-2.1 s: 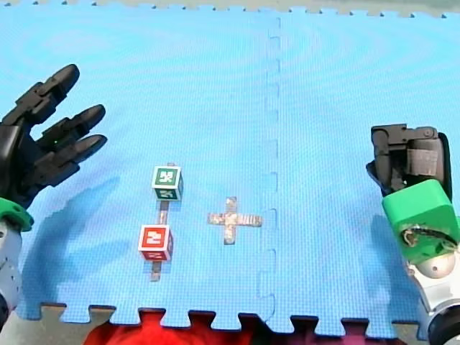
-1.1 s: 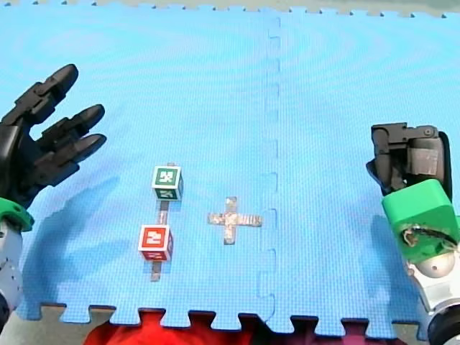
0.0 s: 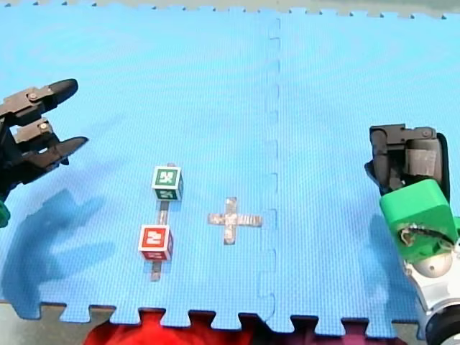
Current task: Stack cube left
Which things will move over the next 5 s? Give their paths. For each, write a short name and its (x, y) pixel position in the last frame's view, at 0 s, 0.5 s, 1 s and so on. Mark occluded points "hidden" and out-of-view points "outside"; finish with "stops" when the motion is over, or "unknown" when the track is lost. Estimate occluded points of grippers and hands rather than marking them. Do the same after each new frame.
robot's left hand: (72, 149) (62, 182) (63, 186) (71, 199) (92, 227) (99, 231) (100, 226) (104, 231) (129, 247) (138, 247) (128, 248)
robot's right hand: (351, 154) (350, 153) (349, 153) (350, 153) (350, 153) (350, 153) (350, 152) (350, 148) (350, 145) (352, 143) (354, 140)

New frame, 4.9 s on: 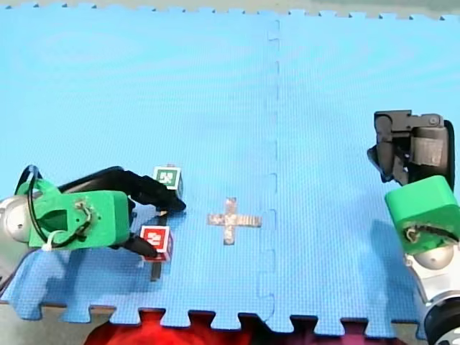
red cube: (156, 243) (152, 246) (139, 257) hidden hidden (124, 262) stops
robot's left hand: (129, 248) (124, 241) (92, 252) (94, 235) (106, 227) (105, 217) (101, 222) (84, 229) (77, 239) (83, 255) (68, 269)

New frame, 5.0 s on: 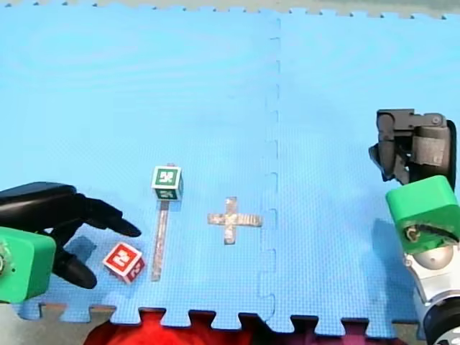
robot's left hand: (68, 269) (72, 277) (91, 267) (104, 241) (110, 237) (101, 262) (91, 272) (87, 275) (65, 274) (62, 272) (80, 270)
robot's right hand: (356, 138) (357, 135) (356, 134) (354, 134) (355, 132) (362, 120) (362, 122) (363, 121) (363, 119) stops

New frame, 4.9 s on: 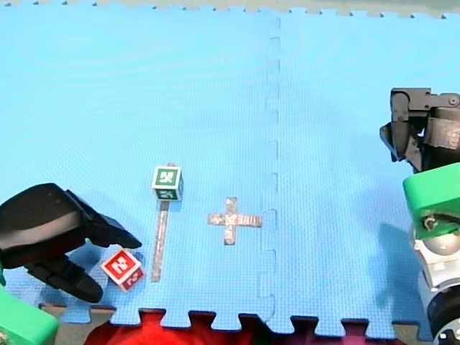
red cube: (122, 270) (121, 270) (118, 267) (117, 260) (116, 252) (114, 251) (133, 227) (137, 201) (148, 200) (168, 203) (179, 189)
robot's left hand: (74, 270) (98, 273) (96, 280) (92, 276) (90, 270) (90, 270) (114, 248) (125, 215) (130, 212) (148, 218) (162, 203)
robot's right hand: (367, 118) (363, 120) (366, 119) (373, 115) (373, 116) (371, 117) (365, 122) (362, 131) (362, 132) (357, 133) (354, 130)

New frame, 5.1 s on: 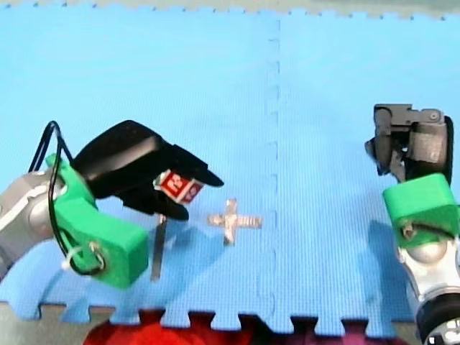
red cube: (180, 186) (190, 156) (203, 178) (206, 181) (202, 185) (199, 192) (200, 196) (215, 194) (224, 192) (227, 195) (226, 200)
robot's left hand: (162, 202) (170, 174) (182, 193) (185, 195) (185, 200) (182, 209) (182, 215) (196, 212) (209, 209) (211, 211) (210, 217)
robot's right hand: (353, 130) (347, 130) (342, 127) (342, 124) (337, 121) (335, 119) (329, 118) (333, 116) (341, 111) (347, 110) (350, 110)

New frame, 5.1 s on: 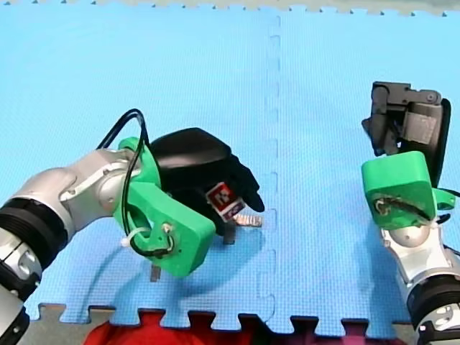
red cube: (226, 201) (216, 208) (213, 211) stops
robot's left hand: (209, 218) (196, 225) (195, 226) (193, 230) (199, 236) (199, 235) (203, 221) (199, 184) (197, 169) (146, 154) (114, 155)
robot's right hand: (349, 110) (347, 110) (345, 111) (340, 112) (337, 111) (336, 110) (343, 109) (364, 104) (361, 106) (360, 108) (362, 110)

